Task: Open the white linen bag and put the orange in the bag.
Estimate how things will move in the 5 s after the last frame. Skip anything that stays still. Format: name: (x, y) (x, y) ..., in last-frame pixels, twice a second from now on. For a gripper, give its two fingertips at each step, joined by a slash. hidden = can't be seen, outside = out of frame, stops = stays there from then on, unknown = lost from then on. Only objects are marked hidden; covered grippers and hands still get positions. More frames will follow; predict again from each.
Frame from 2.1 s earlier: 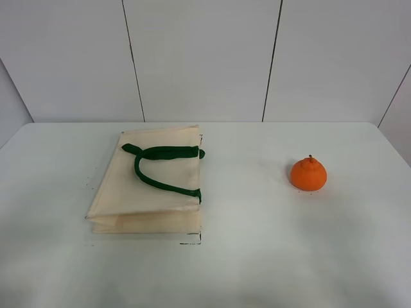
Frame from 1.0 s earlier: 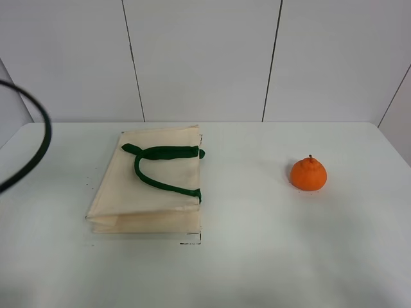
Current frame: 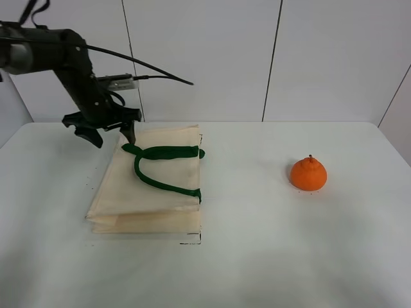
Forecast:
white linen bag with green handles: (152, 180) (152, 180) (152, 180) (152, 180) (151, 176) (148, 170) (147, 166) stops
left gripper: (100, 147)/(133, 144) (122, 170)/(154, 169) (131, 178)/(151, 178) (140, 161)/(144, 161) (133, 116)/(137, 116) (119, 78)/(124, 77) (110, 55)/(116, 55) stops
right gripper: outside outside outside outside outside outside outside (319, 150)/(360, 147) (299, 150)/(337, 147) (295, 160)/(331, 157) (292, 181)/(328, 176)

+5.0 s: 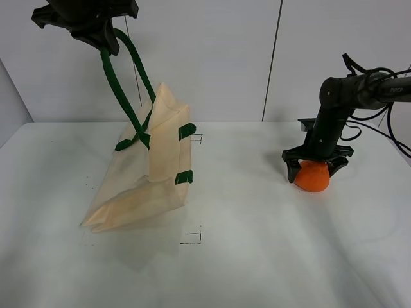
orange: (311, 175) (311, 167) (270, 79) (203, 101) (170, 137) (162, 150) (155, 162) (150, 171) stops
right gripper: (291, 182)/(329, 177) (306, 169)/(313, 165) (265, 83)/(273, 78) (197, 105)/(206, 100) (165, 140)/(174, 136) (161, 150)/(173, 146) (171, 153)/(197, 149) (187, 152)/(222, 148) (227, 142)/(262, 138) (282, 132)/(316, 131) (299, 133)/(337, 133)

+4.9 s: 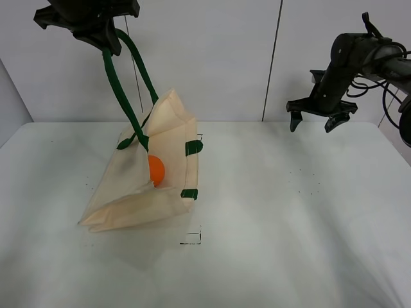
white linen bag with green handles: (149, 169) (149, 169) (149, 169) (149, 169) (149, 169) (150, 174) (152, 181) (154, 184) stops
left gripper: (112, 55)/(119, 55) (112, 55)/(119, 55) (112, 55)/(119, 55) (112, 55)/(119, 55) (112, 55)/(119, 55) (127, 74)/(133, 73) (152, 130)/(157, 130) (150, 147)/(170, 146) (140, 142)/(173, 143) (121, 133)/(157, 135) (93, 123)/(132, 124)
right gripper: (292, 132)/(327, 132) (322, 136)/(367, 135) (376, 204)/(403, 204) outside outside outside outside outside outside outside outside

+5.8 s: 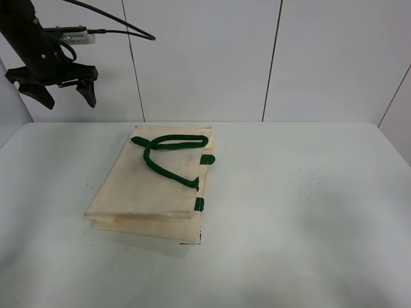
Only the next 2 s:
left gripper: (51, 108)/(93, 107) (13, 145)/(55, 143) (0, 228)/(6, 225) outside outside

